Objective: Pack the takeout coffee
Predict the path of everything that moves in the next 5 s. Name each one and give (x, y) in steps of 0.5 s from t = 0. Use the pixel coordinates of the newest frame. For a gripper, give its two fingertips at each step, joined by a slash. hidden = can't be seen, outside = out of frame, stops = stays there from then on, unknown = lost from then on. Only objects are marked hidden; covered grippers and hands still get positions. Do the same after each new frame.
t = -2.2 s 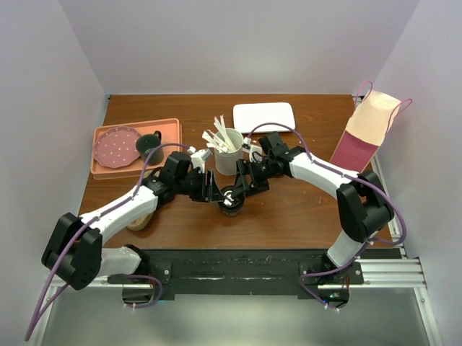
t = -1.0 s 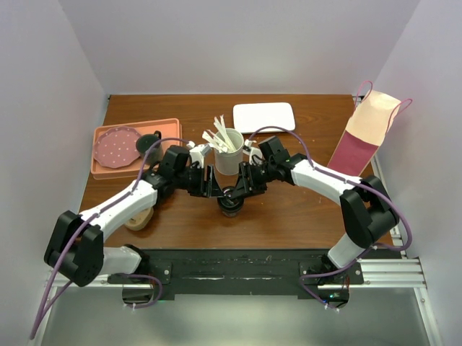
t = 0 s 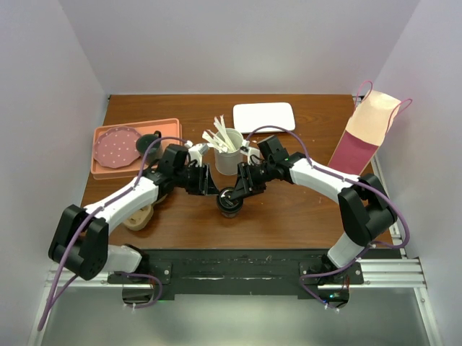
robot's left gripper: (212, 192)/(218, 192) (212, 193)/(218, 194) (207, 189)/(218, 189) (214, 196)/(224, 198) (220, 199)/(228, 201) (222, 197)/(229, 199) stops
robot's right gripper: (233, 198)/(239, 198) (233, 199)/(239, 199) (233, 199)/(239, 199) (233, 199)/(239, 199) (233, 199)/(240, 199) (233, 197)/(245, 198) (242, 193)/(253, 193) (247, 192)/(254, 192) (247, 184)/(254, 185) (248, 189)/(254, 190) (247, 190)/(252, 190)

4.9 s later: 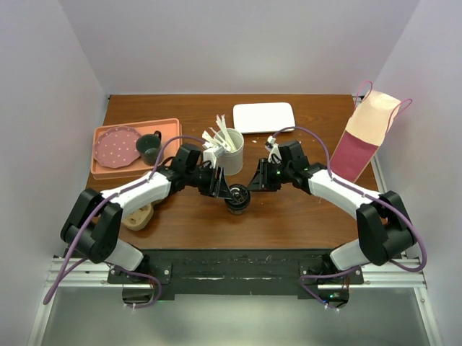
robot's left gripper: (225, 196)/(231, 197) (222, 197)/(229, 198) (222, 198)/(229, 198) (222, 198)/(229, 198) (223, 199)/(229, 199) (221, 200)/(229, 200) (216, 198)/(226, 198) (213, 196)/(223, 197) (214, 194)/(221, 194) stops
robot's right gripper: (248, 190)/(252, 190) (246, 189)/(251, 190) (251, 191)/(261, 192) (245, 200)/(255, 202) (240, 200)/(247, 202) (239, 200)/(245, 201) (235, 196)/(241, 196) stops

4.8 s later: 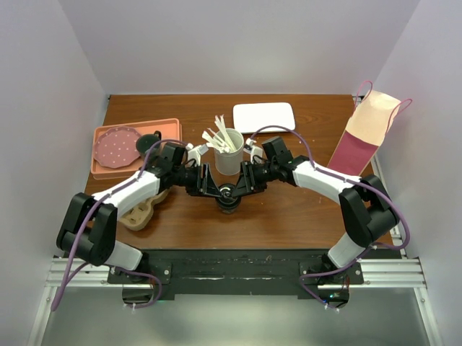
robot's left gripper: (213, 196)/(219, 195) (214, 195)/(221, 195) (216, 196)/(223, 196) (209, 192)/(218, 192) (212, 187)/(220, 188) (209, 186)/(216, 187) (208, 190)/(214, 191) (208, 191)/(215, 192) (204, 187)/(215, 188) (209, 190)/(219, 191) (213, 197)/(222, 199)

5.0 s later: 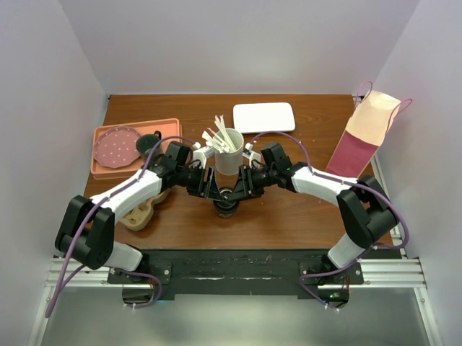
robot's right gripper: (230, 200)/(236, 201) (230, 199)/(237, 200) (234, 195)/(245, 196) (239, 191)/(247, 193) (240, 192)/(244, 193) (240, 193)/(243, 193) (242, 192)/(248, 193) (244, 203)/(250, 204) (239, 209)/(243, 210) (241, 212)/(244, 213) (242, 201)/(248, 202)

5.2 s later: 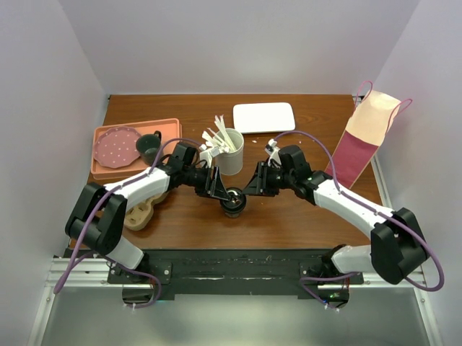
robot's right gripper: (243, 192)/(249, 193) (244, 194)/(250, 195) (243, 192)/(247, 193) (243, 194)/(245, 194) (244, 196)/(245, 196) (245, 196)/(248, 196) (241, 191)/(255, 194) (239, 194)/(253, 197) (235, 196)/(249, 201) (236, 202)/(246, 205) (240, 202)/(250, 204)

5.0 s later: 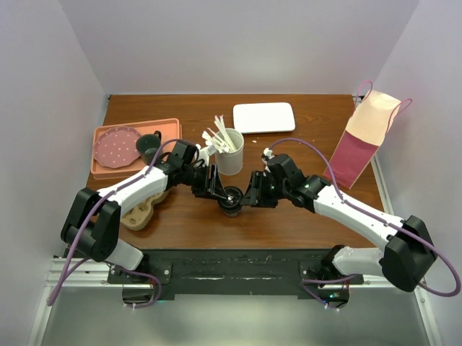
robot's left gripper: (217, 198)/(225, 197) (218, 198)/(226, 196) (218, 197)/(227, 196) (219, 197)/(226, 196) (219, 195)/(226, 194) (222, 194)/(229, 194) (224, 193)/(230, 194) (224, 193)/(230, 194) (225, 194)/(230, 195) stops
robot's right gripper: (241, 204)/(251, 205) (236, 209)/(245, 211) (238, 207)/(243, 209) (239, 209)/(242, 209) (245, 204)/(251, 205) (250, 186)/(256, 188) (244, 184)/(250, 185) (246, 188)/(250, 189) (246, 191)/(248, 192) (246, 192)/(248, 193) (250, 197)/(254, 199)

